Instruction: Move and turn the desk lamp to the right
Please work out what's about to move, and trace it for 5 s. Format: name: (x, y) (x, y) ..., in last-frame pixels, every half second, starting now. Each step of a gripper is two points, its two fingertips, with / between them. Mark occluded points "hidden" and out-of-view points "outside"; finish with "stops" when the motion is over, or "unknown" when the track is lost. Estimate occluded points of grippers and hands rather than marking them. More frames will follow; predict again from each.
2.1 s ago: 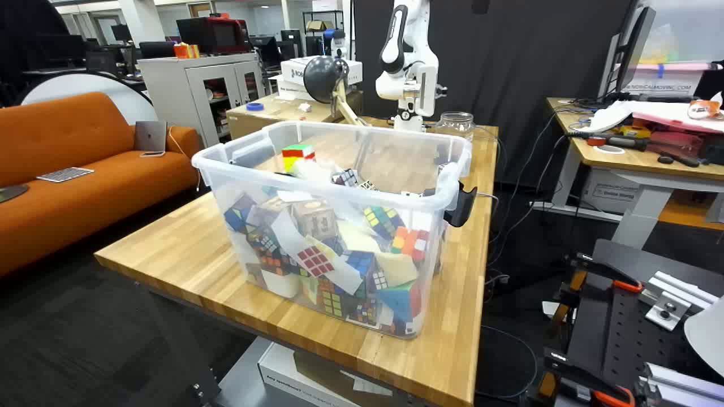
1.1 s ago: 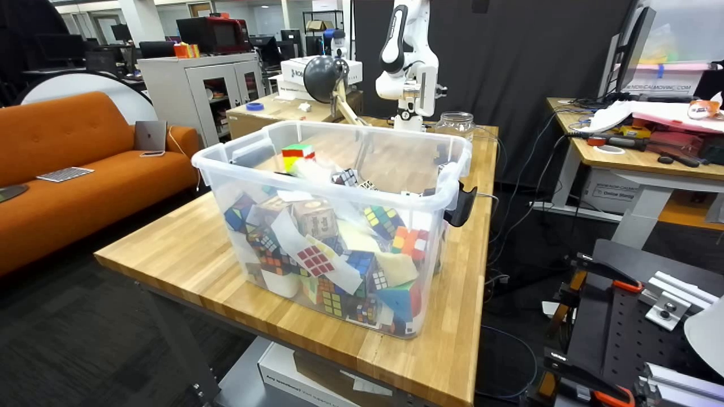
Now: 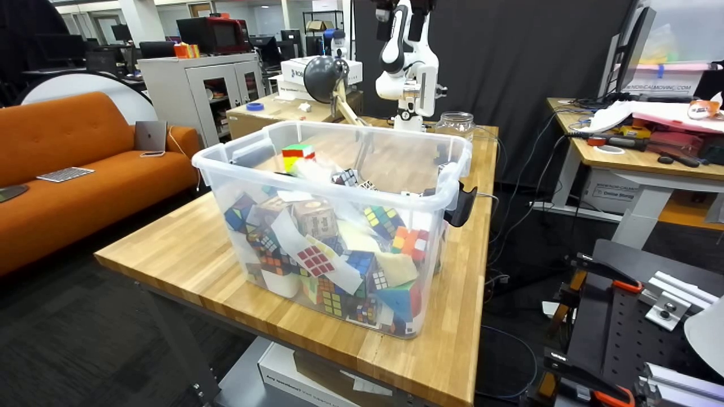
gripper: (412, 39)/(385, 39) (410, 41)/(381, 42) (397, 61)/(365, 61) (395, 59)/(362, 60) (392, 62)/(358, 63) (377, 86)/(346, 88) (374, 87)/(343, 90) (376, 96)/(345, 100) (366, 102)/(336, 105) (364, 107)/(335, 110) (360, 110)/(336, 113)

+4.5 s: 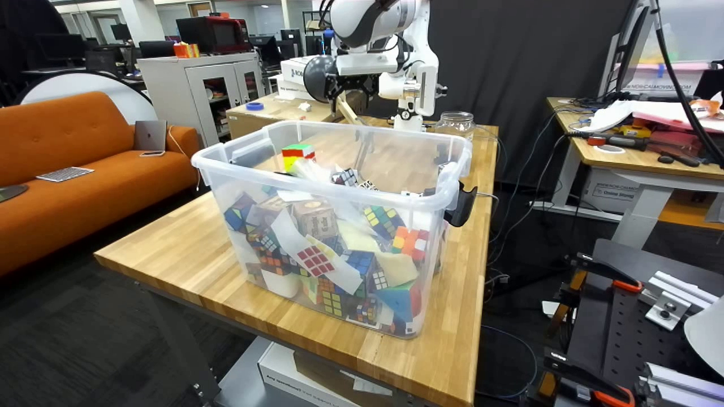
gray and wood desk lamp: (345, 120) (345, 120) (345, 120) (350, 121) (351, 121) (354, 121) (360, 120) (365, 119) (369, 118) (373, 117) (382, 115)
gripper: (364, 106)/(335, 110) (361, 109)/(336, 112) (351, 112)/(341, 114) (350, 112)/(344, 113) (351, 112)/(345, 113) (354, 111)/(349, 112) (360, 110)/(355, 110) (367, 108)/(362, 109) (364, 101)/(358, 101) (371, 95)/(365, 95) (384, 91)/(379, 91)

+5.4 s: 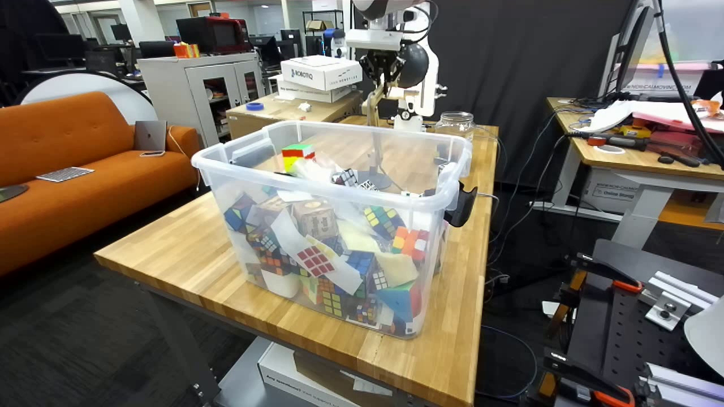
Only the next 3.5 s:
gripper: (385, 91)/(380, 91) (392, 100)/(387, 100) (394, 104)/(389, 104) (392, 107)/(387, 106) (392, 111)/(387, 110) (397, 103)/(385, 101) (403, 98)/(378, 95) (391, 73)/(363, 68)

